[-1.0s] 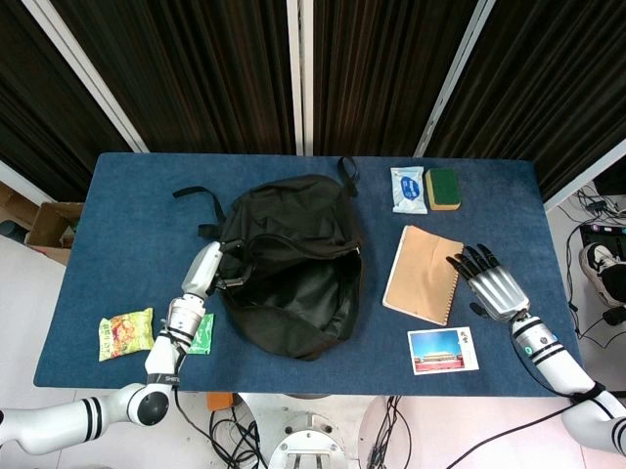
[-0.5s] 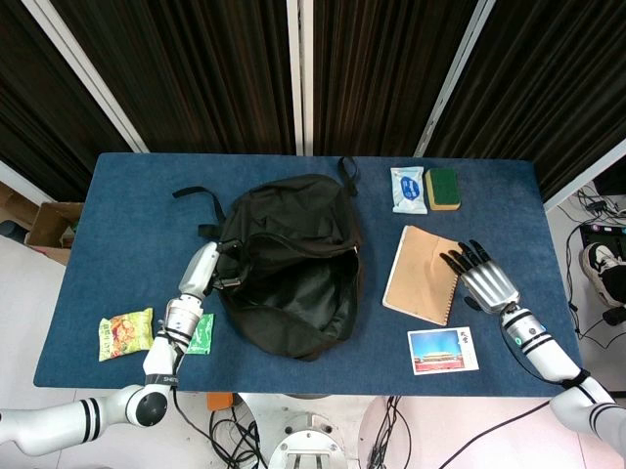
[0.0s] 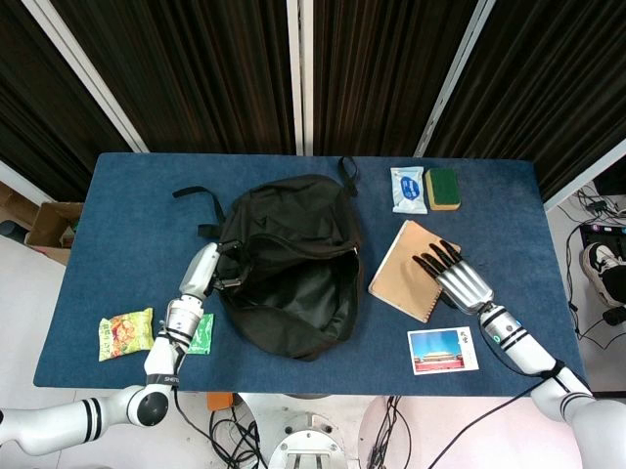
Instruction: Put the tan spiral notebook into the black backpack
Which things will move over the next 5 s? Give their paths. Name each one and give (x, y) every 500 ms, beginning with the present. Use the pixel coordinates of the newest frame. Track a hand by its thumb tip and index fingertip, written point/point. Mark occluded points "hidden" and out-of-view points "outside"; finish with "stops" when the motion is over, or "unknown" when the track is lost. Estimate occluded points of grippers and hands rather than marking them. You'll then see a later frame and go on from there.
tan spiral notebook: (415, 271) (402, 248) (391, 235) (389, 233) (397, 241) (398, 263) (356, 297) (303, 301) (294, 288) (298, 269) (297, 259)
white and blue wipes pack: (409, 190) (409, 184) (409, 178) stops
left robot hand: (240, 281)/(246, 259) (238, 280)/(245, 257) (235, 277)/(242, 255) (232, 277)/(239, 253) (231, 276)/(239, 252) (236, 269)/(245, 247) (244, 256)/(253, 234) (244, 254)/(253, 231) (239, 253)/(251, 231) (230, 258)/(244, 236) (224, 258)/(239, 236)
right robot hand: (437, 293)/(413, 257) (407, 275)/(385, 244) (388, 258)/(369, 230) (386, 256)/(377, 238) (399, 264)/(392, 248) (420, 283)/(413, 270) (385, 323)/(365, 312) (326, 324)/(305, 311) (307, 306)/(289, 294) (308, 288)/(295, 273) (304, 282)/(291, 264)

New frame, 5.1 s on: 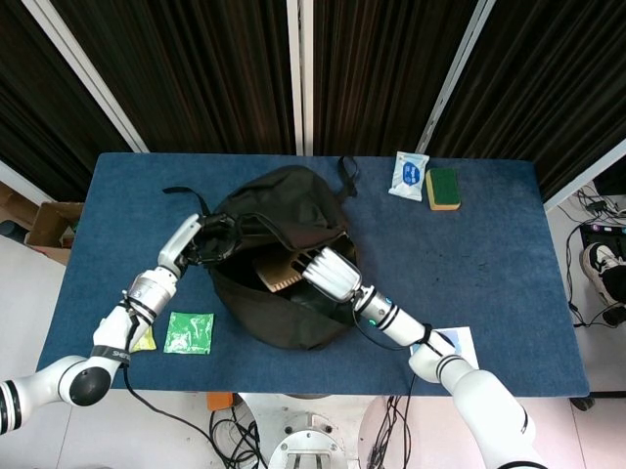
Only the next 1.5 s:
left robot hand: (223, 258)/(238, 235) (217, 258)/(232, 235) (219, 280)/(232, 249) (219, 316)/(243, 258)
right robot hand: (303, 281)/(291, 263) (310, 292)/(284, 258) (398, 318)/(378, 278) (505, 308)/(510, 248)

